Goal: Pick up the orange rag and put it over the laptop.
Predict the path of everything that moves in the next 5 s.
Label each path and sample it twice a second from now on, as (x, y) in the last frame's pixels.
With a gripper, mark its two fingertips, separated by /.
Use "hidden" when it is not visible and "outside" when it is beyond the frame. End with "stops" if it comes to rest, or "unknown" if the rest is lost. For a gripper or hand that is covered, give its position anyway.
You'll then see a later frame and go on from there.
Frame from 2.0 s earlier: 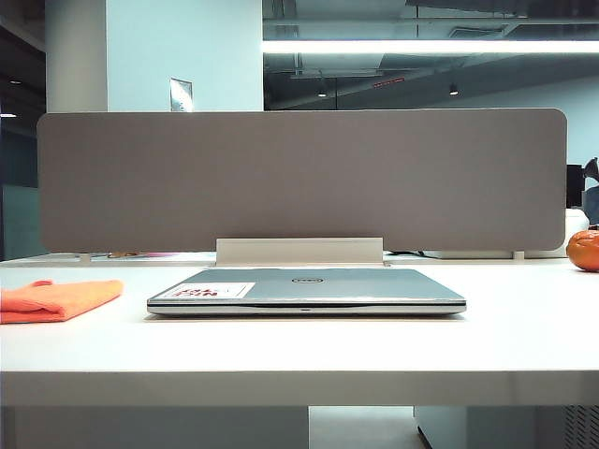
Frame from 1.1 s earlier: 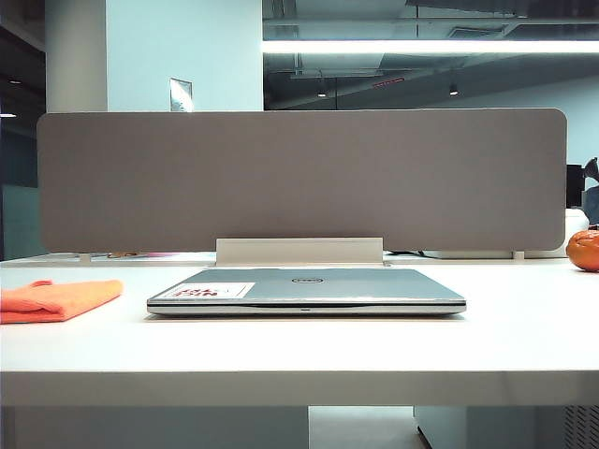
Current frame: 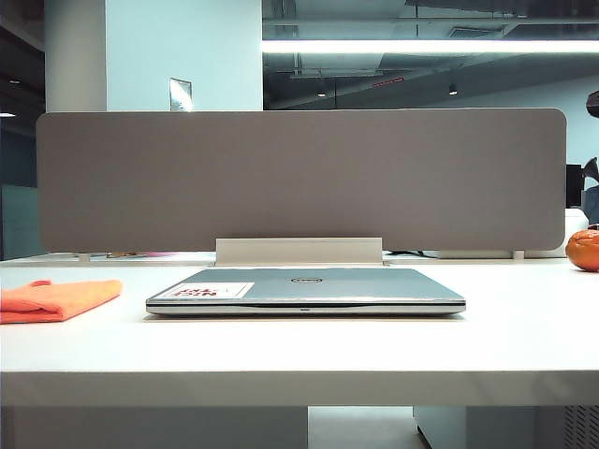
orange rag: (52, 301) (52, 301) (52, 301) (52, 301) (52, 301) (52, 301) (52, 301) (52, 301) (55, 299) (65, 291) (103, 252)
robot's left gripper: outside outside outside outside outside outside outside outside outside outside (74, 202)/(75, 201)

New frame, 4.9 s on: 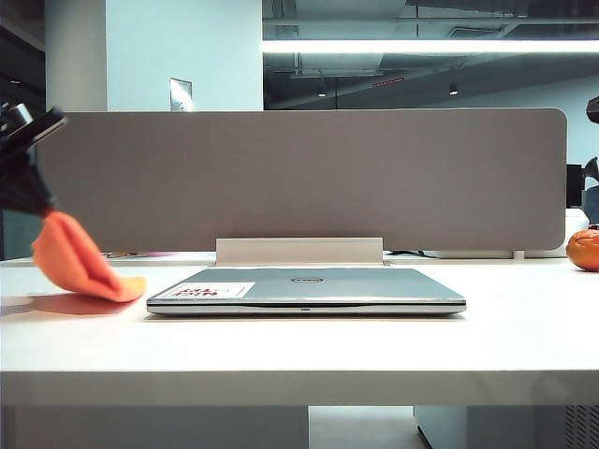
orange rag: (80, 262) (175, 220) (274, 194) (342, 195) (331, 252) (312, 269) (309, 274) stops
robot's left gripper: (51, 218)/(53, 217) (165, 152)/(167, 151) (260, 127)/(262, 125) (330, 123)/(332, 122) (299, 214)/(301, 213) (240, 247)/(260, 243) (208, 227)/(242, 225) (197, 152)/(199, 152) (145, 117)/(146, 117) (73, 76)/(75, 75) outside

